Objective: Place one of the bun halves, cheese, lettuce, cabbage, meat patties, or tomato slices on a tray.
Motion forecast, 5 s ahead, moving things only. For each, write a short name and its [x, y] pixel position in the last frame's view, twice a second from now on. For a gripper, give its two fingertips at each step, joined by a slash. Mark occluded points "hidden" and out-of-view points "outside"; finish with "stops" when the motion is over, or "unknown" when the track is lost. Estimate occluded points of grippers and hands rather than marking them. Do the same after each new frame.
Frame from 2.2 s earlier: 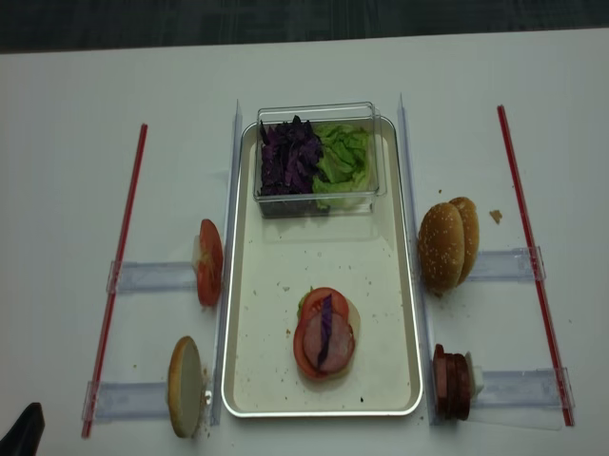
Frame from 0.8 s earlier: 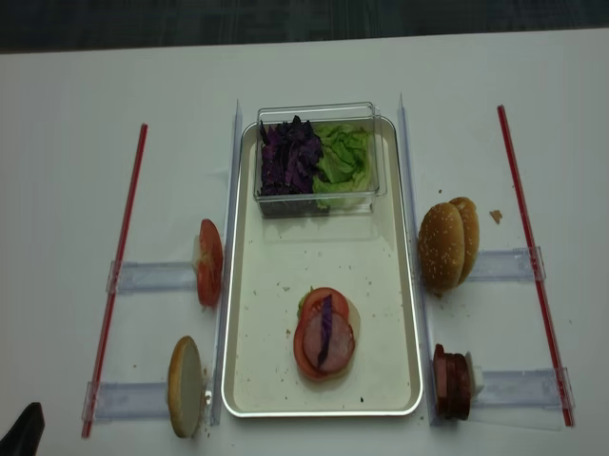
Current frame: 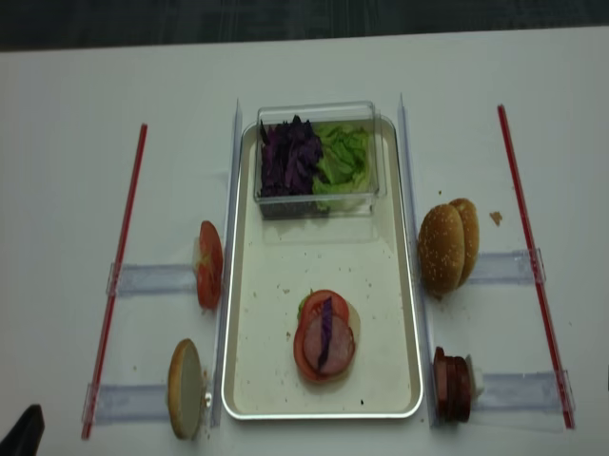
right gripper: outside outside [601, 435]/[607, 442] [590, 416]/[607, 424] [576, 393]/[607, 402] [567, 390]/[607, 399] [560, 346]/[607, 352] [542, 294]/[606, 290] [534, 254]/[604, 251] [534, 232]/[604, 232] [527, 221]/[595, 219]

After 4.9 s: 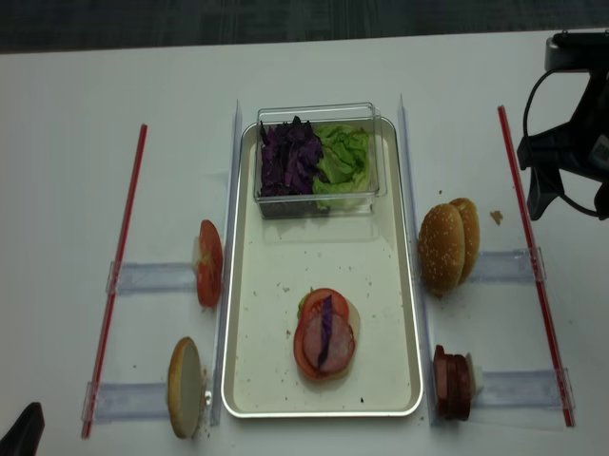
right gripper: [533, 220]/[601, 219] [509, 222]/[574, 219] [482, 224]/[546, 219] [451, 225]/[515, 220] [421, 226]/[485, 221] [415, 226]/[476, 223] [407, 232]/[466, 232] [404, 237]/[462, 234] [401, 243]/[458, 240] [402, 254]/[457, 249] [419, 255]/[451, 250]

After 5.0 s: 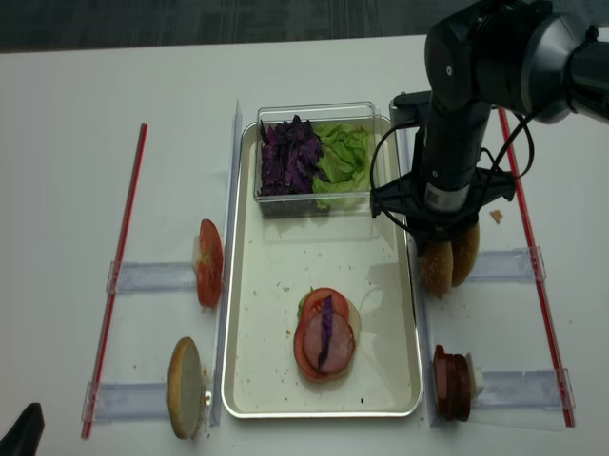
large sesame bun top: [436, 254] [436, 253] [440, 247] [443, 241] [445, 238] [447, 237] [429, 250] [416, 297] [414, 328] [385, 322] [357, 317]
smaller sesame bun top: [462, 244] [462, 244] [464, 238] [467, 232] [463, 230] [455, 231] [449, 232] [449, 232] hidden hidden hidden
right gripper: [421, 255]/[450, 250] [422, 255]/[450, 250] [425, 250]/[455, 243] [429, 245]/[459, 237] [431, 243]/[461, 234] [432, 242]/[462, 234] [414, 254]/[444, 246] [402, 296]/[433, 290] [399, 325]/[429, 321] [370, 319]/[395, 318] [343, 314]/[364, 315]

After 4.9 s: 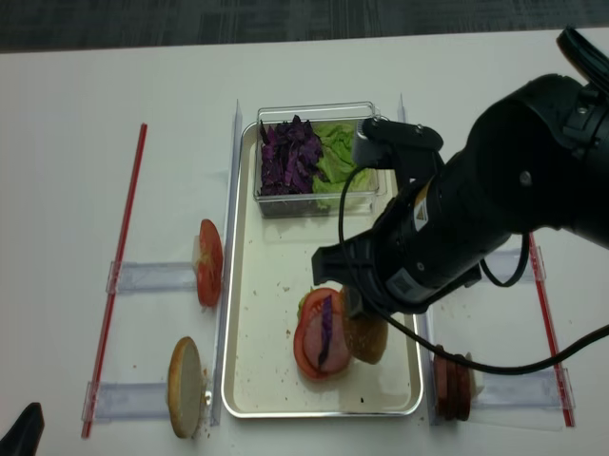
large sesame bun top: [363, 317] [340, 317] [317, 317] [305, 315] [305, 311] [308, 323] [311, 329] [315, 318] [318, 320] [321, 328] [324, 324]
right gripper: [348, 314]/[369, 315] [326, 311]/[347, 315] [304, 309]/[325, 315] [293, 305]/[313, 313] [294, 302]/[314, 310] [296, 316]/[316, 322] [299, 324]/[319, 329] [304, 311]/[323, 317] [304, 311]/[325, 319] [306, 319]/[328, 326] [319, 302]/[353, 315]

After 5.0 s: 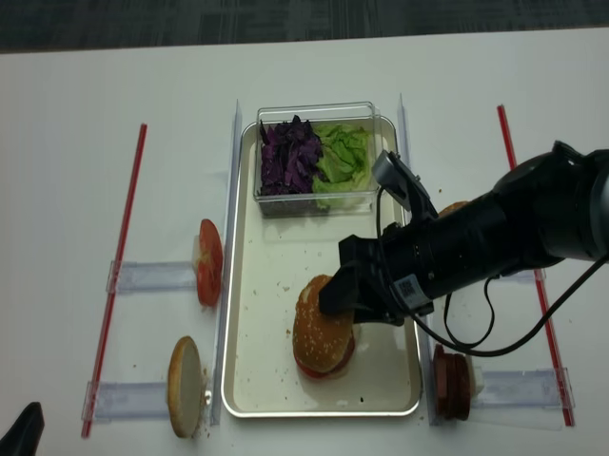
right gripper: [319, 302]/[353, 315] [328, 302]/[358, 315] [334, 293]/[361, 307] [340, 284]/[365, 299] [344, 266]/[367, 282] [341, 221]/[366, 238] [339, 175]/[365, 195] [344, 142]/[372, 162] [382, 159]/[410, 173] [420, 175]/[447, 184] [443, 177]/[467, 185]

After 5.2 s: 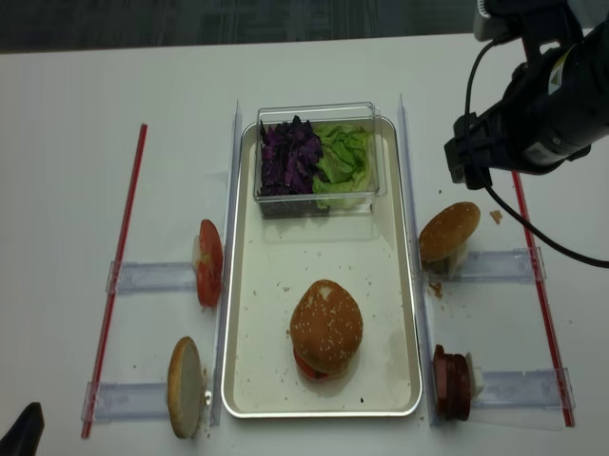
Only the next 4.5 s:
right gripper: [453, 177]/[475, 184] [503, 157]/[520, 161] [524, 154]/[543, 156] [534, 158]/[555, 157] [540, 207]/[564, 221] [548, 267]/[575, 300] [561, 326]/[589, 378] [581, 343]/[602, 395] outside outside

